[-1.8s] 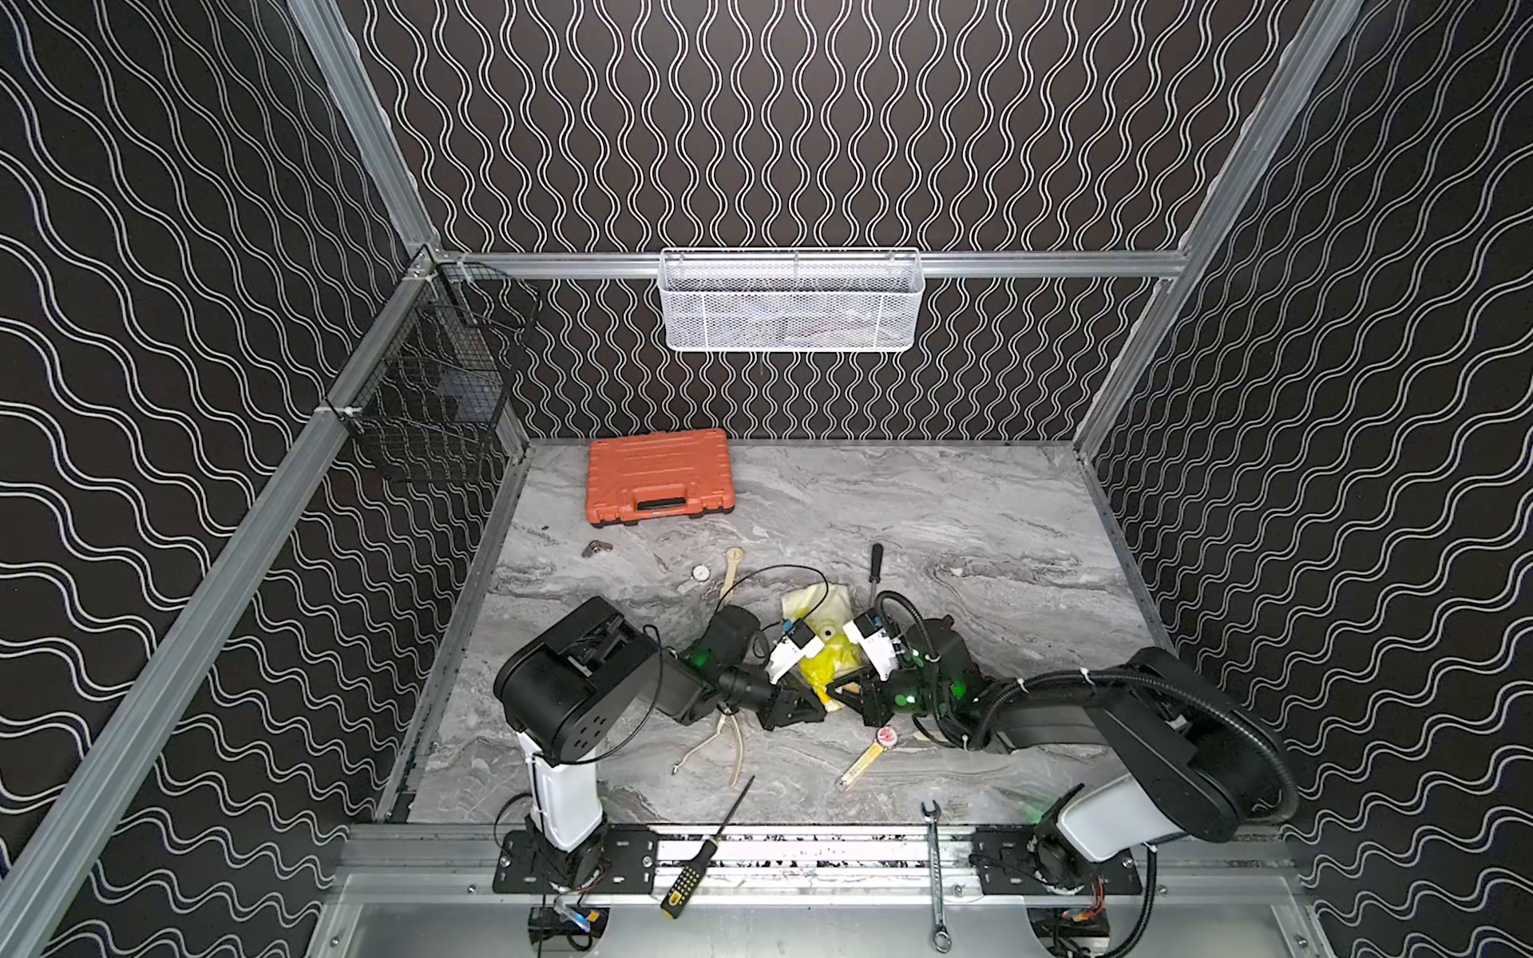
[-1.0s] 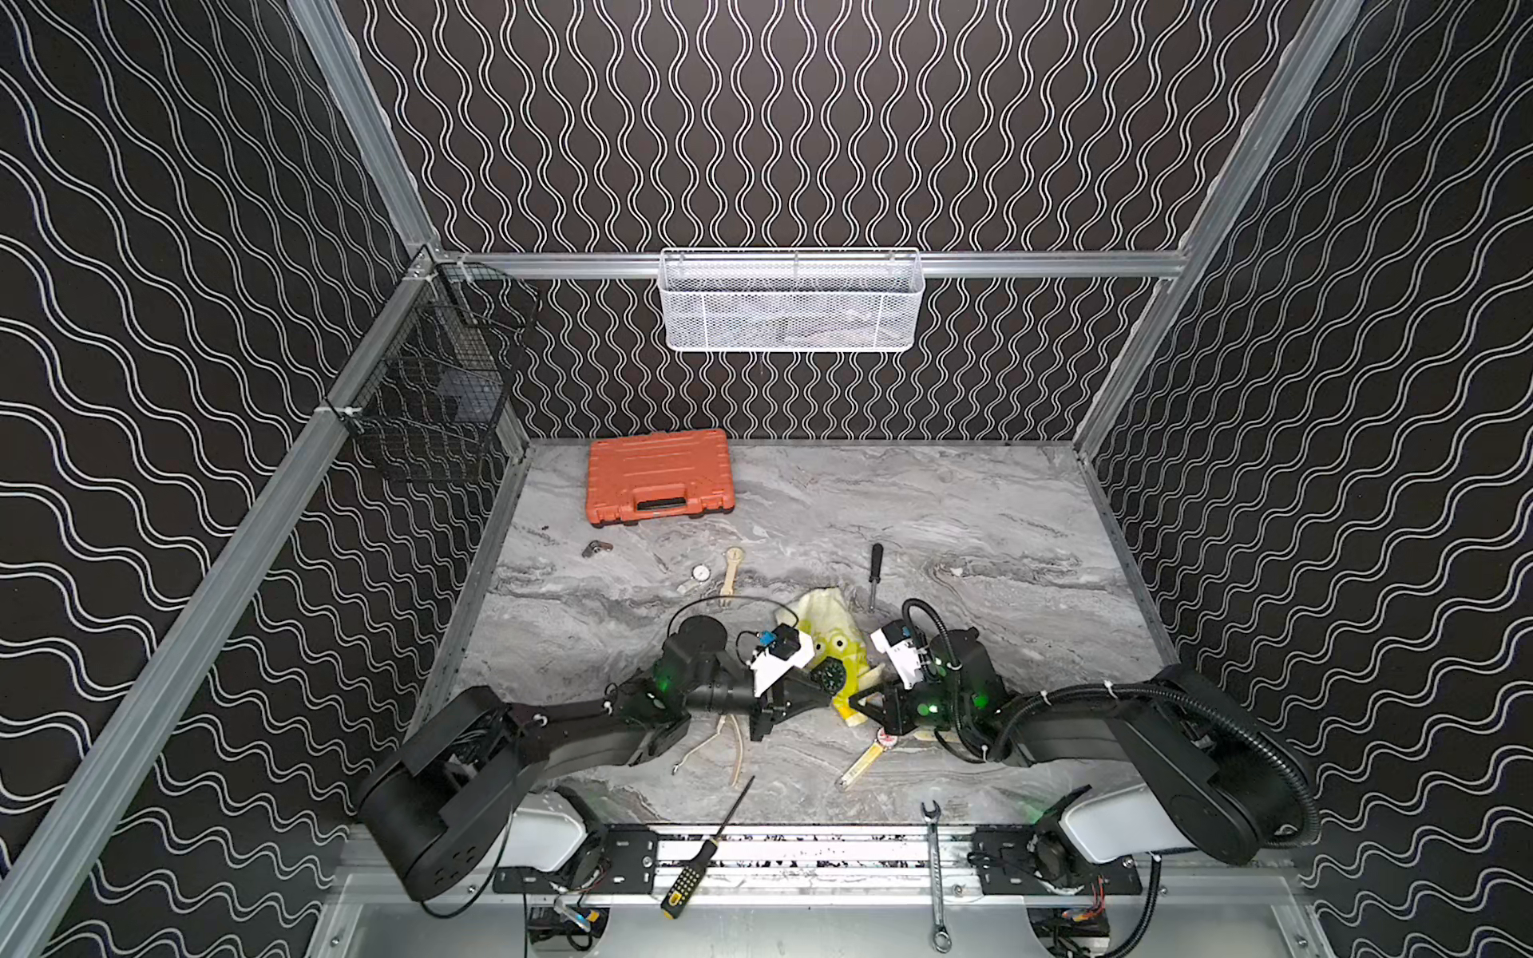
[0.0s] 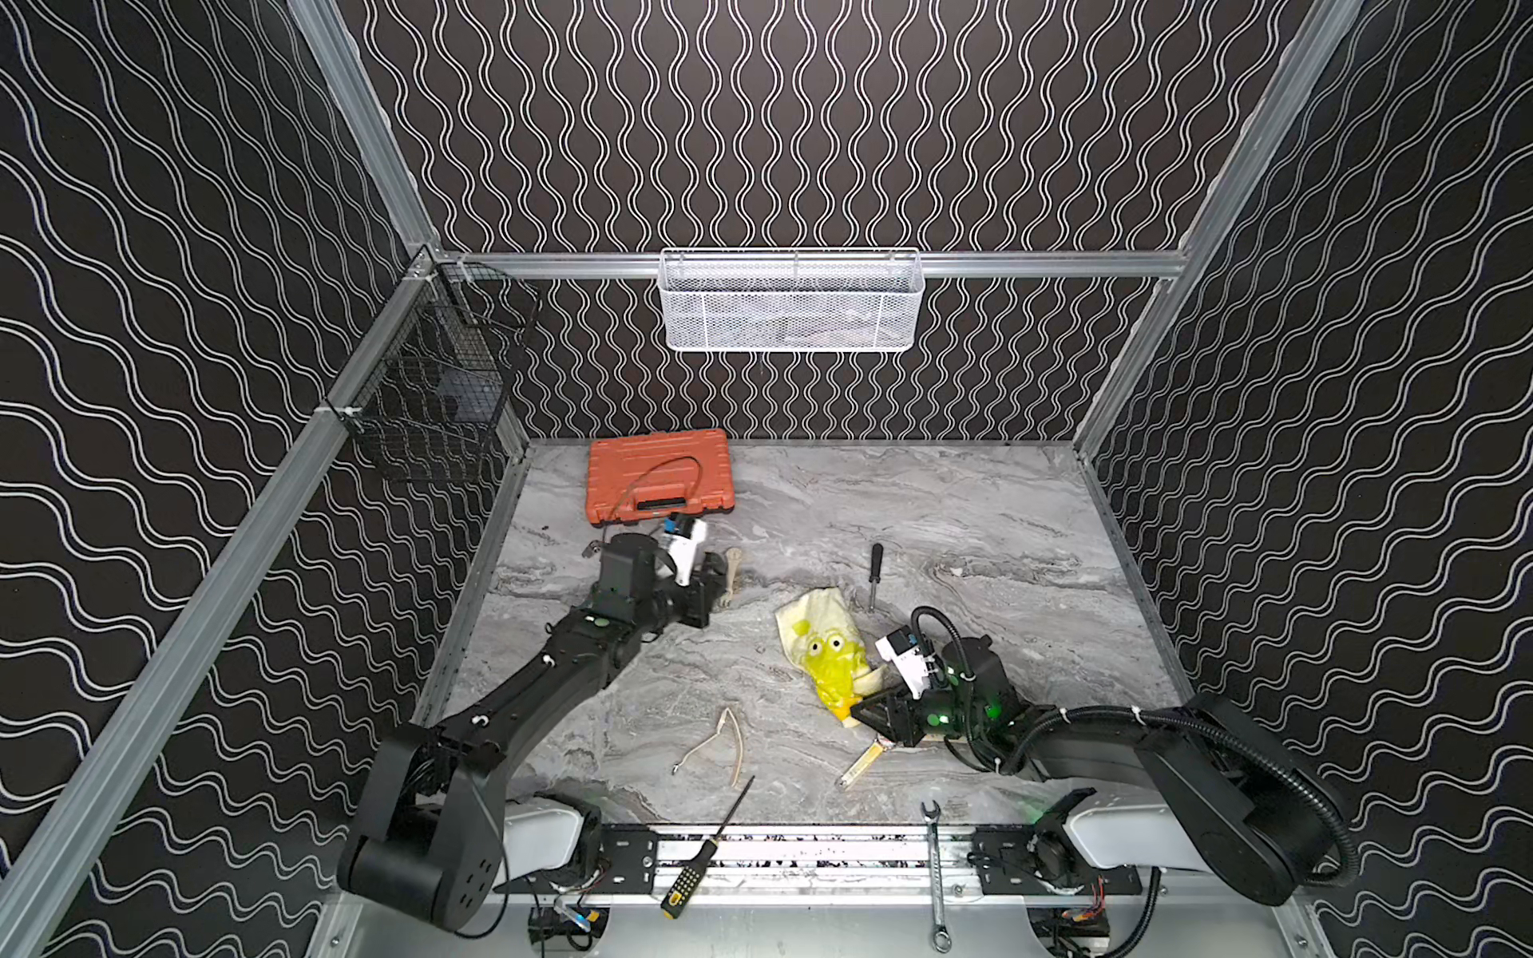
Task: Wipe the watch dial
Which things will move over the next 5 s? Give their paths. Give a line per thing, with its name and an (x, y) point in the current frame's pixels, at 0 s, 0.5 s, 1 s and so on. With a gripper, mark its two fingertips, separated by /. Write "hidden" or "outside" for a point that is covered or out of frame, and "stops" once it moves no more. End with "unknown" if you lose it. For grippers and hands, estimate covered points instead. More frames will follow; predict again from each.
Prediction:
black watch: (711, 575) (642, 589) (643, 596) (642, 601) (642, 605) (642, 606) (642, 606) hidden hidden hidden (642, 606)
beige watch with curved strap: (716, 740) (716, 740) (716, 740) (716, 740) (716, 740) (716, 740) (729, 724) (782, 678) (823, 660) (842, 660) (845, 657)
robot's left gripper: (724, 581)/(725, 581) (655, 595)/(657, 595) (650, 599)/(661, 594) (635, 616)/(651, 608) (648, 665)/(663, 657) (644, 663)/(660, 655) (649, 656)/(665, 649) (695, 622)/(709, 620) (772, 608)/(778, 622) (825, 664)/(824, 697) (839, 668)/(839, 704)
robot's right gripper: (852, 711)/(862, 703) (850, 711)/(860, 702) (849, 695)/(863, 684) (830, 676)/(845, 660) (753, 728)/(765, 702) (721, 742)/(732, 718) (743, 714)/(743, 713) (790, 666)/(790, 665) (835, 624)/(835, 623) (845, 626)/(845, 625) (843, 635)/(843, 634)

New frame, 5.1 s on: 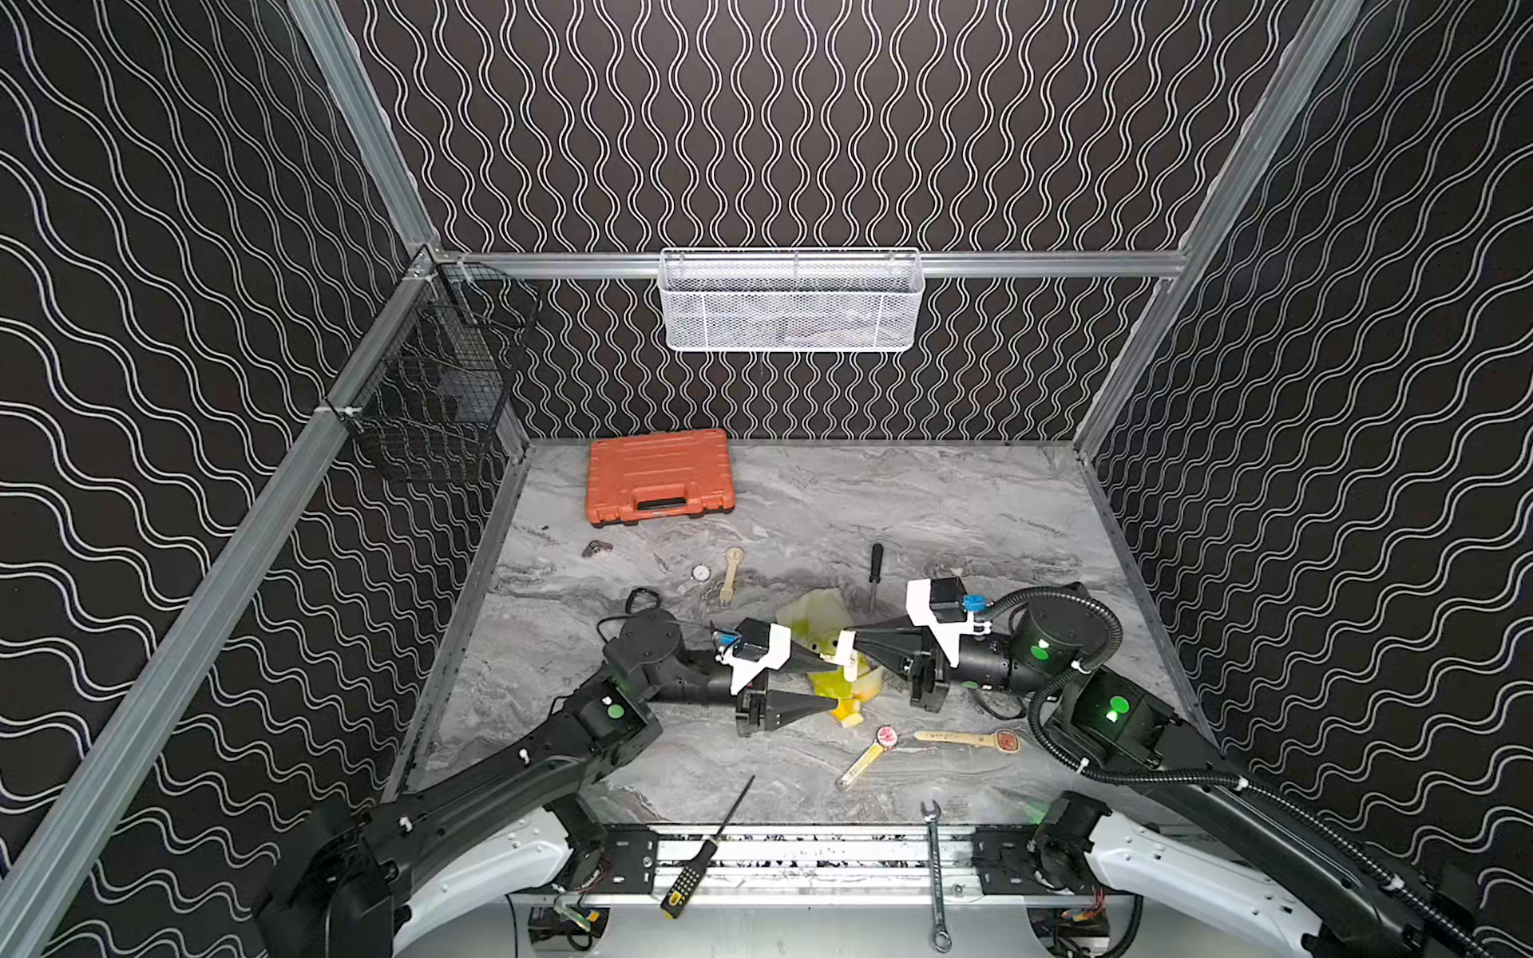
beige watch with curved strap: (846, 656) (841, 675) (844, 667) (846, 664) (845, 668) (848, 676) (840, 693) (829, 701) stops
robot's left gripper: (837, 667)/(837, 703) (834, 660)/(837, 700) (846, 679)/(846, 694) (853, 690)/(853, 693) (851, 685)/(851, 688) (853, 694)/(853, 696) (840, 714)/(839, 716) (828, 721)/(828, 723) stops
robot's right gripper: (845, 635)/(845, 634) (837, 641)/(837, 640) (845, 633)/(846, 631) (840, 639)/(841, 638) (842, 685)/(844, 674) (846, 697)/(849, 665) (858, 663)/(884, 626) (869, 661)/(909, 661) (861, 681)/(878, 687) (871, 665)/(872, 665) (871, 647)/(872, 647)

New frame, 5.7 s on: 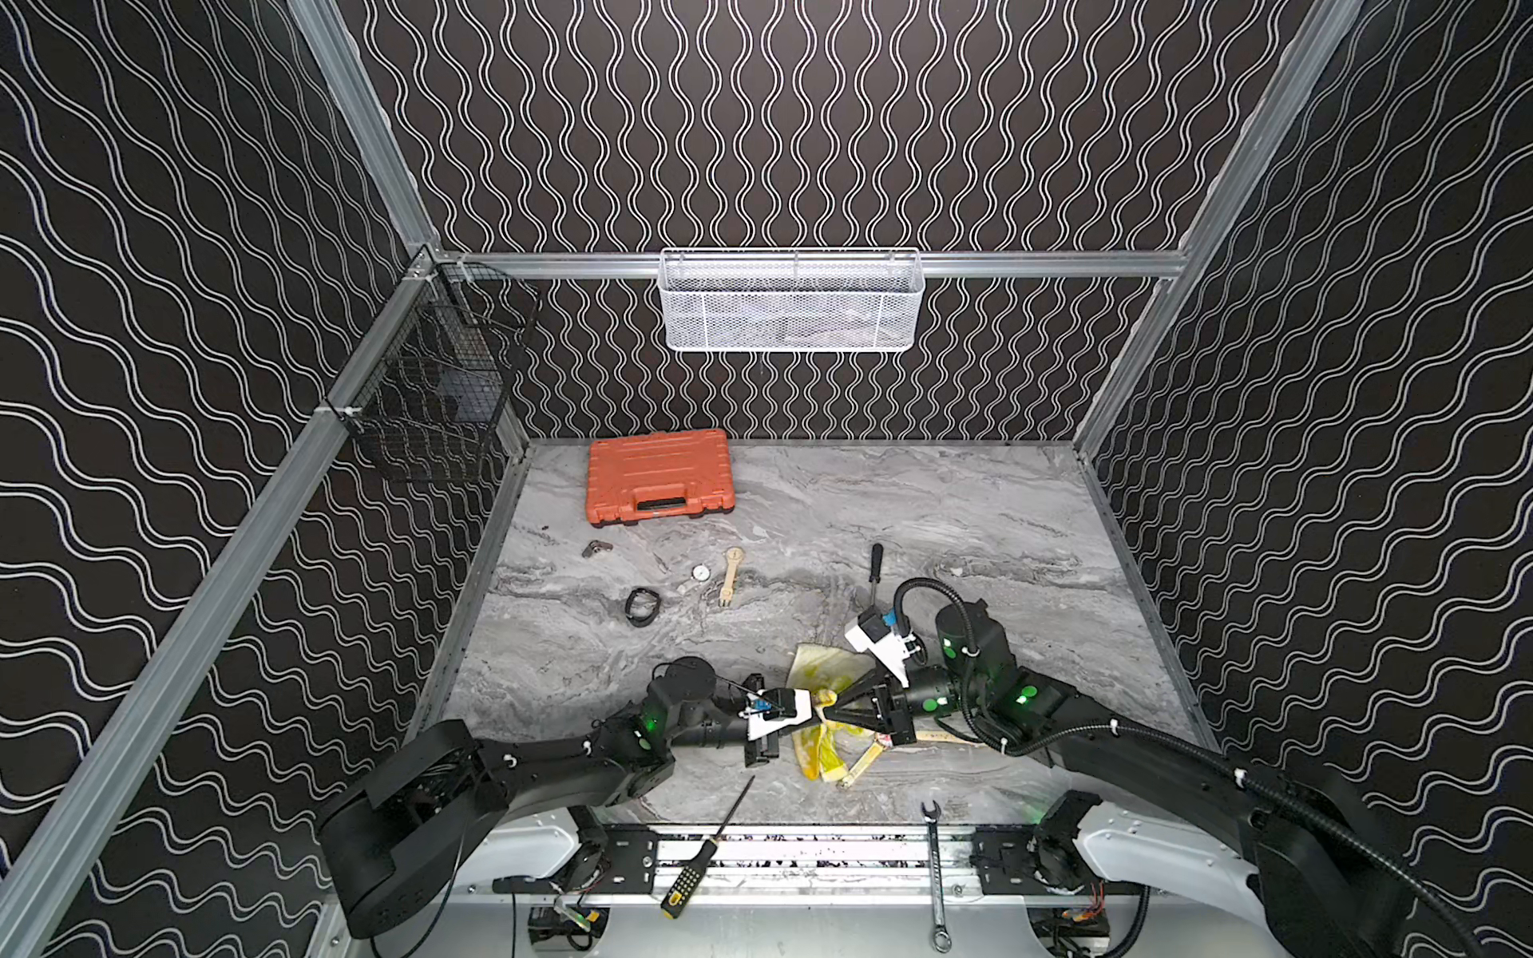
beige watch with curved strap: (822, 704) (820, 702) (819, 699) (817, 692) (822, 692) (826, 668) (822, 668) (830, 686) (829, 680) (821, 673) (817, 666)
robot's left gripper: (826, 717)/(826, 719) (826, 713)/(826, 715) (828, 710)/(829, 713) (827, 706)/(828, 708) (824, 701)/(824, 703) (831, 678)/(832, 680) (827, 684)/(827, 685) (829, 703)/(829, 704) (824, 697)/(824, 698) (811, 676)/(812, 677) (811, 679)/(812, 679)
robot's right gripper: (825, 712)/(825, 711) (829, 672)/(829, 671) (817, 683)/(817, 682) (816, 692)/(816, 691) (819, 726)/(818, 725) (837, 705)/(837, 704) (851, 642)/(852, 641) (872, 609)/(873, 609) (878, 601)/(879, 601) (863, 618)/(863, 617) (822, 652)/(822, 651)

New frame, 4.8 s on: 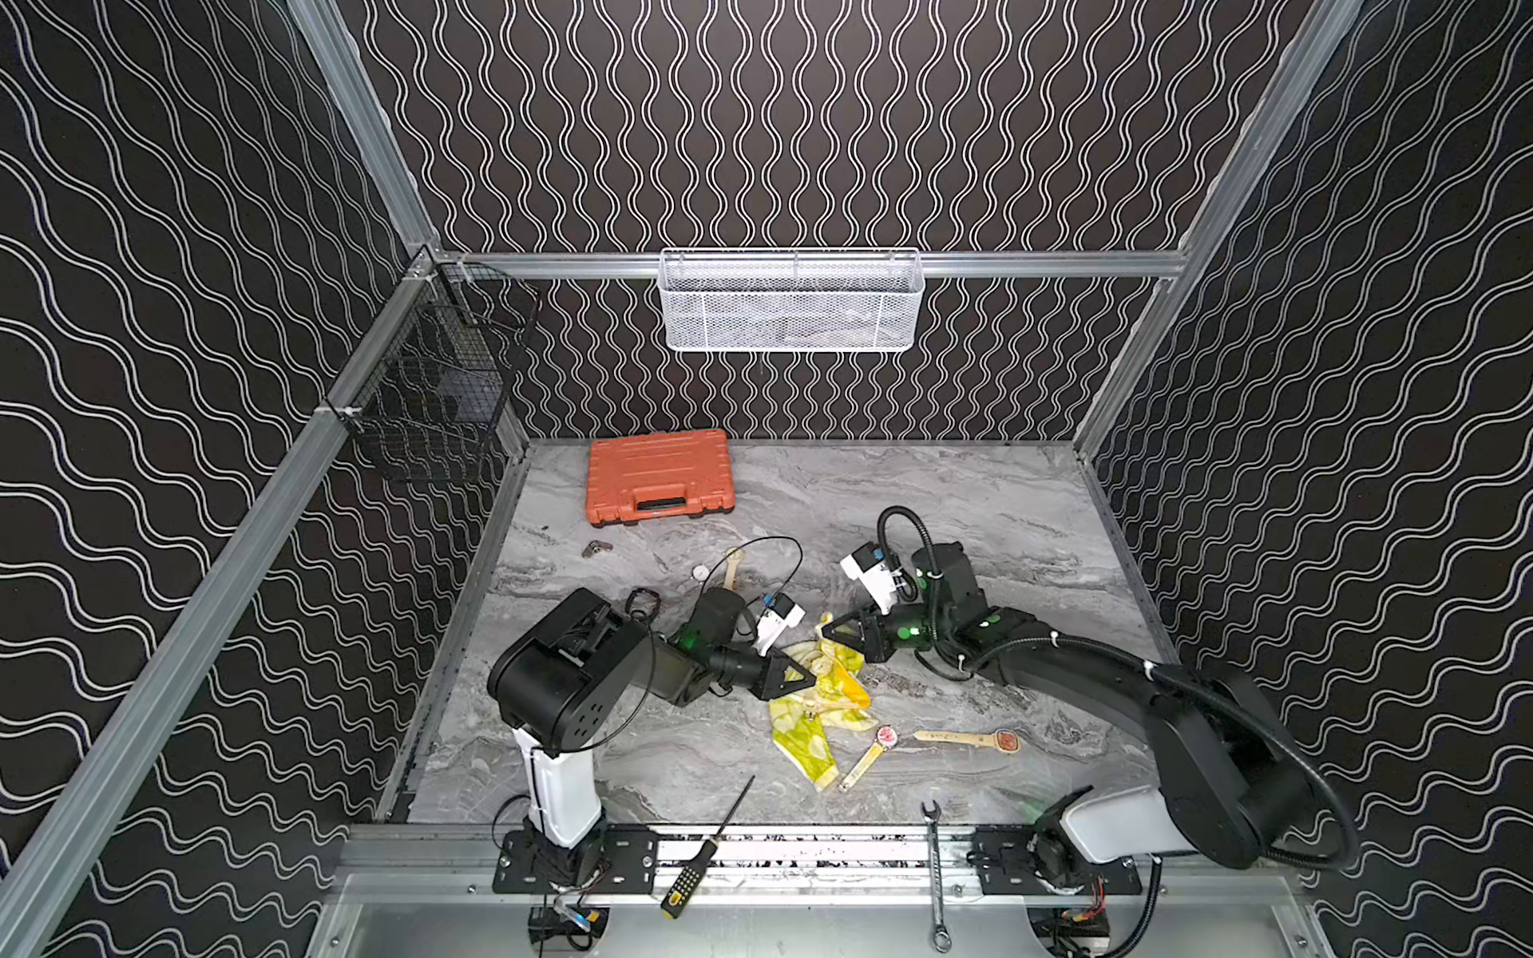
beige watch with curved strap: (817, 668) (818, 662) (816, 655) (814, 651) (814, 651) (814, 650) (811, 642) (777, 634) (717, 625) (674, 626) (664, 636)
robot's left gripper: (812, 680)/(812, 680) (813, 676)/(814, 676) (810, 669)/(811, 669) (810, 668)/(811, 667) (810, 668)/(811, 668) (809, 667)/(809, 667) (806, 660)/(806, 660) (790, 614)/(792, 614) (711, 622)/(712, 622) (687, 603)/(688, 602) (658, 625)/(662, 623)
robot's right gripper: (824, 631)/(824, 630) (838, 641)/(838, 641) (822, 656)/(822, 655) (814, 653)/(814, 653) (819, 654)/(819, 654) (812, 649)/(813, 649) (836, 630)/(837, 629) (849, 639)/(849, 639) stops

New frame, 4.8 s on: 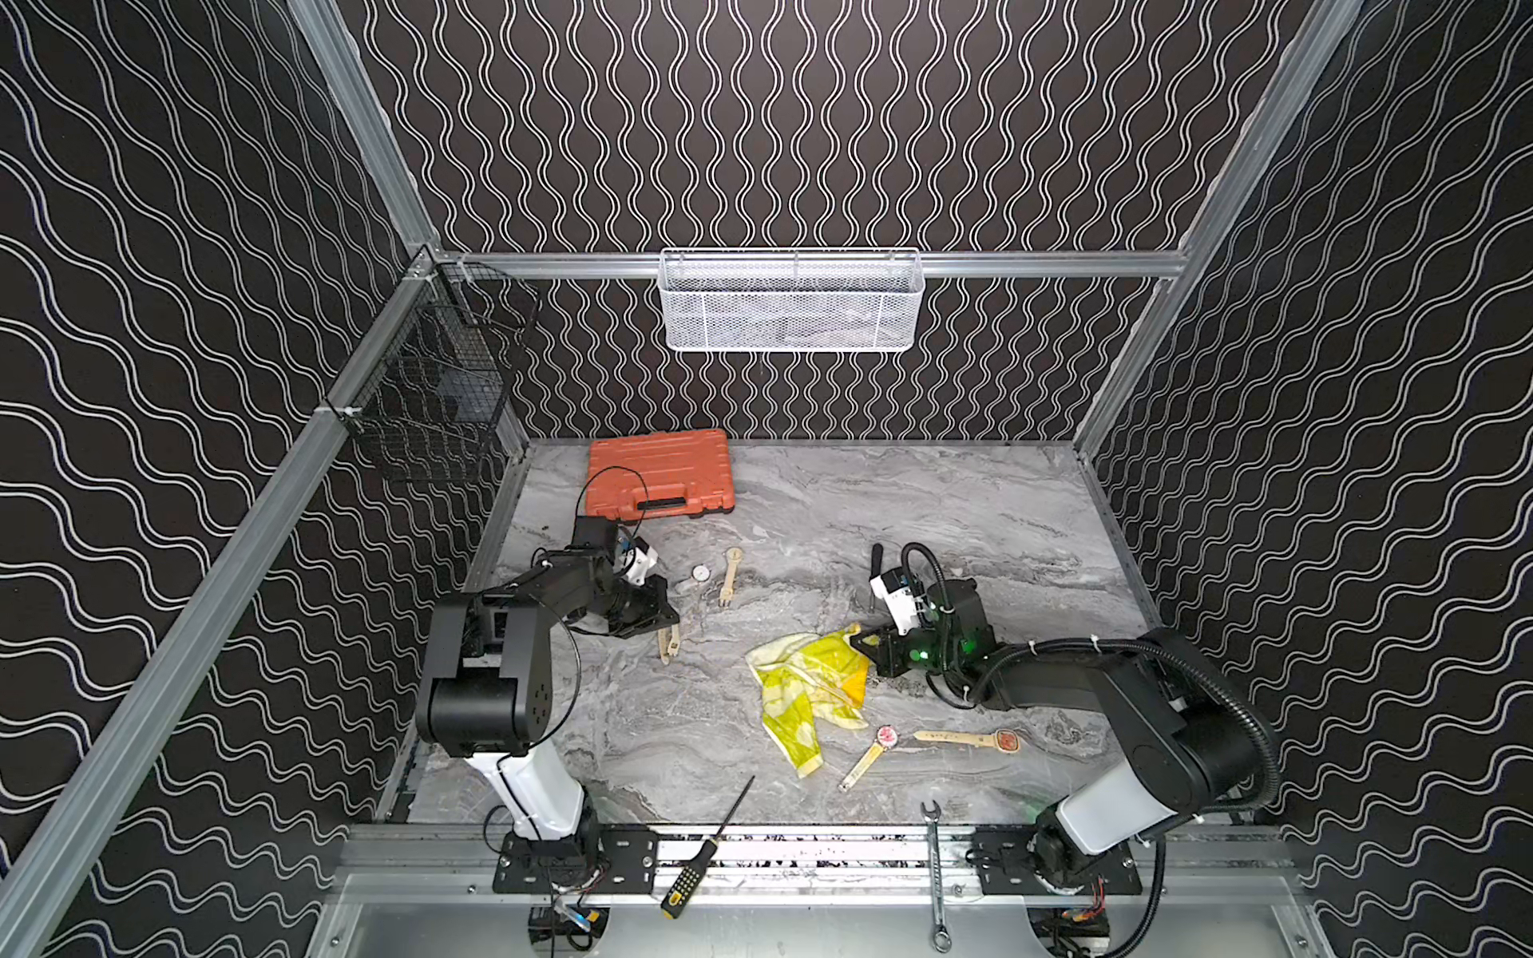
yellow cloth: (807, 690) (809, 686) (812, 685) (816, 685) (817, 685) (819, 674) (817, 666) stops
robot's left gripper: (676, 618)/(677, 618) (645, 615)/(652, 613) (657, 612)/(666, 611) (777, 639)/(787, 647) (828, 709)/(835, 722) (837, 743)/(842, 759) (867, 768)/(870, 789) (870, 757)/(876, 781) (853, 752)/(854, 759) (810, 748)/(815, 760) (830, 745)/(840, 768)
robot's right gripper: (851, 640)/(852, 640) (855, 638)/(856, 638) (878, 616)/(897, 612) (940, 673)/(969, 690) (902, 712)/(928, 726) (876, 680)/(902, 687) (909, 664)/(950, 676) (924, 663)/(968, 679) (910, 662)/(951, 673) (860, 663)/(893, 665) (834, 660)/(849, 660)

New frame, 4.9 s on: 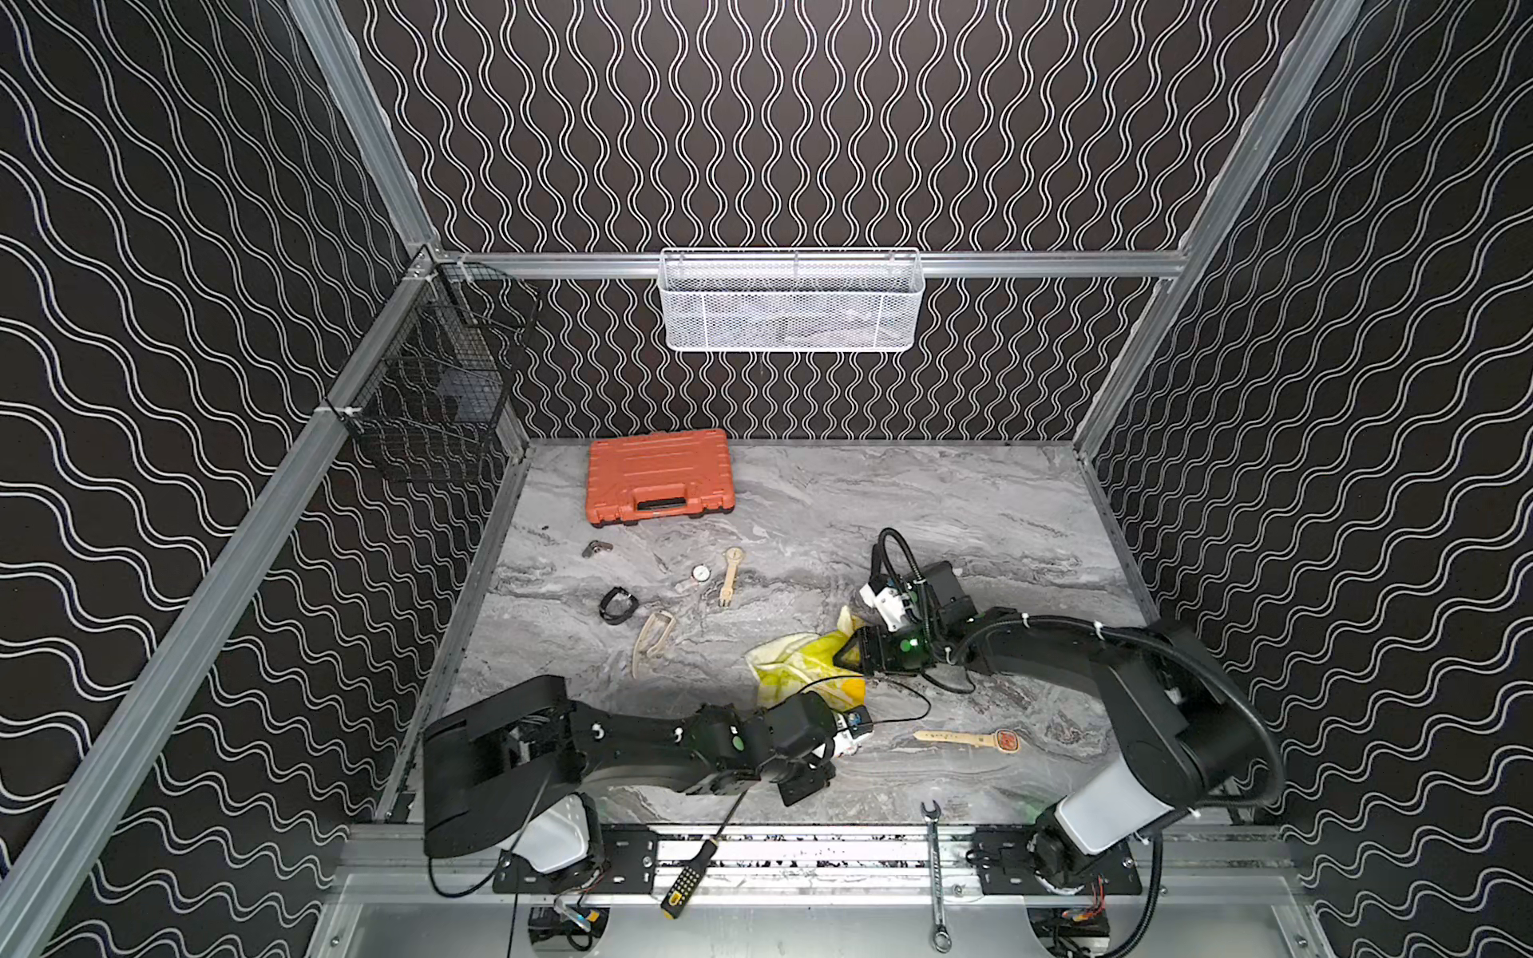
yellow cloth: (812, 663) (822, 649) (898, 627) (883, 661) (869, 683) stops
robot's left gripper: (822, 746)/(831, 770) (832, 741)/(842, 763) (819, 729)/(824, 738) (804, 712)/(812, 723) stops
robot's right gripper: (836, 663)/(863, 664) (862, 623)/(863, 623) (945, 568)/(947, 568) (865, 668)/(866, 668) (827, 702)/(828, 702) (821, 700)/(822, 700) (848, 686)/(849, 685) (813, 696)/(814, 695) (838, 684)/(838, 684) (820, 694)/(821, 694) (828, 694)/(829, 694)

